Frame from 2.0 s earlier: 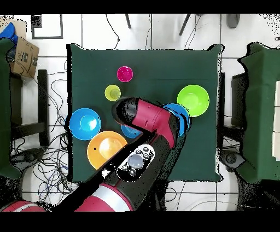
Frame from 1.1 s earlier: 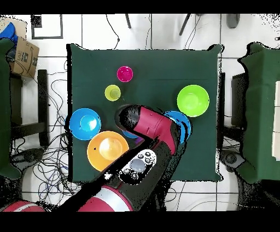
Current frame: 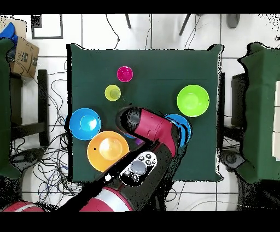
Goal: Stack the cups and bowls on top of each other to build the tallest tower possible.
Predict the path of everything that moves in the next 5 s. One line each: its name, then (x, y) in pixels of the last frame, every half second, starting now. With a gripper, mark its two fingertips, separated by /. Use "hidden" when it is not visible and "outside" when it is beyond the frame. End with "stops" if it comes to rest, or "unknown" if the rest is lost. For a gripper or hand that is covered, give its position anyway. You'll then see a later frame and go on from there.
blue bowl: (175, 131) (174, 131) (171, 131) (171, 131) (173, 128) (173, 130) (168, 133) (164, 133) stops
gripper: (162, 120)/(162, 120) (162, 120)/(162, 120) (159, 120)/(159, 120) (159, 119)/(159, 119) (160, 115)/(160, 115) (162, 117)/(162, 117) (159, 121)/(159, 121) (154, 122)/(155, 123) (148, 119)/(155, 124) stops

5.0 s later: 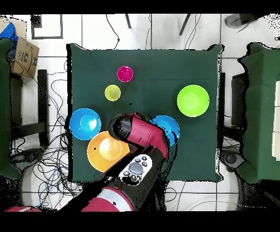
gripper: (149, 119)/(155, 124) (146, 121)/(153, 127) (143, 125)/(150, 131) (143, 124)/(150, 130) (141, 121)/(148, 127) (139, 120)/(145, 126) (135, 123)/(141, 128) (130, 123)/(137, 129) (130, 123)/(136, 128) (132, 119)/(139, 124) (133, 113)/(140, 119)

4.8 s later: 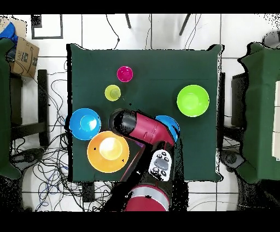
gripper: (132, 116)/(139, 121) (137, 110)/(144, 114) (150, 104)/(157, 109) (159, 104)/(166, 109) (158, 104)/(165, 109) (158, 105)/(165, 109) (162, 105)/(169, 110) (164, 105)/(172, 109) (166, 105)/(173, 109) (173, 103)/(180, 108) (178, 99)/(185, 103)

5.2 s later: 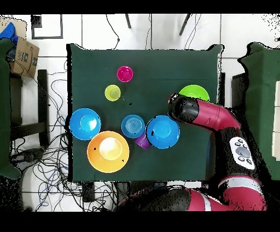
green bowl: (193, 101) (193, 101) (193, 101) (192, 101) (192, 101) (196, 101) (196, 103) (197, 109) (197, 115) (197, 120) (196, 123)
gripper: (177, 98)/(185, 103) (176, 101)/(183, 105) (173, 102)/(181, 106) (172, 101)/(179, 104) (178, 100)/(180, 100) (182, 98)/(182, 98) (182, 98)/(182, 98) (182, 102)/(182, 102) (183, 107)/(183, 107) (183, 110)/(183, 110) (183, 114)/(183, 114)

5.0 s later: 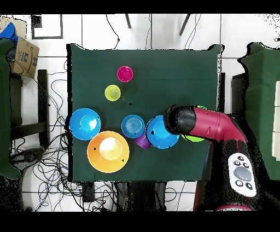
green bowl: (196, 123) (196, 127) (195, 128) (187, 127) (178, 129) (178, 131) (178, 131) (177, 134) (176, 136) (174, 137) (168, 135)
gripper: (183, 114)/(183, 114) (183, 117)/(183, 117) (181, 116)/(181, 116) (171, 116)/(171, 116) (163, 119)/(163, 119) (164, 121)/(164, 121) (164, 123)/(164, 123) (164, 126)/(164, 126) (164, 129)/(164, 129) (160, 128)/(160, 128) (155, 127)/(155, 127)

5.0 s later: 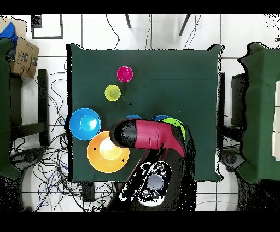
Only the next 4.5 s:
gripper: (156, 127)/(156, 127) (152, 126)/(152, 126) (153, 129)/(153, 129) (154, 128)/(154, 128) (153, 127)/(153, 127) (149, 125)/(157, 129) (149, 123)/(156, 128) stops

